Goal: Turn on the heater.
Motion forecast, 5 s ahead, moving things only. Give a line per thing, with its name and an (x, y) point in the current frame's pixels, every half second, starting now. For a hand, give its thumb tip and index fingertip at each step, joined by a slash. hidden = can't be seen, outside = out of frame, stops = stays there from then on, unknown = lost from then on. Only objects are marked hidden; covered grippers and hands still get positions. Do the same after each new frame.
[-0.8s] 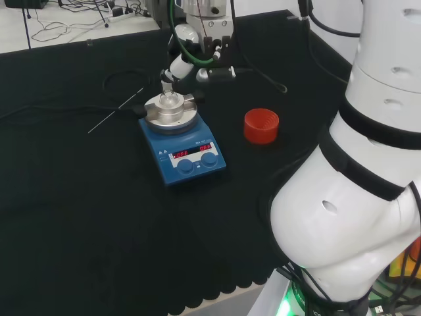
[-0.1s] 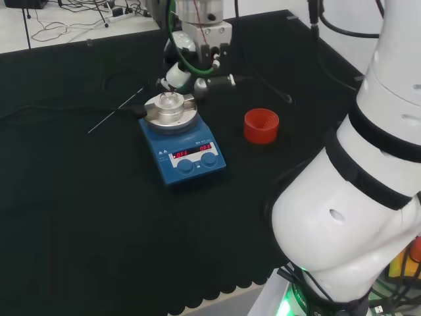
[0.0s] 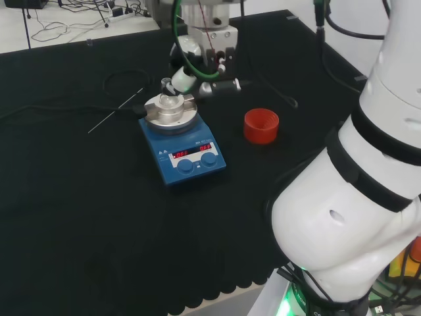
five-fingered robot hand: (167, 86)/(173, 69) (185, 109)/(192, 90) (199, 123)/(193, 106) (197, 139)/(189, 119) (195, 151)/(186, 131) (194, 159)/(183, 139) (194, 166)/(182, 148) (196, 169)/(184, 154) (196, 172)/(185, 159) (194, 174)/(184, 162) (194, 173)/(184, 162)

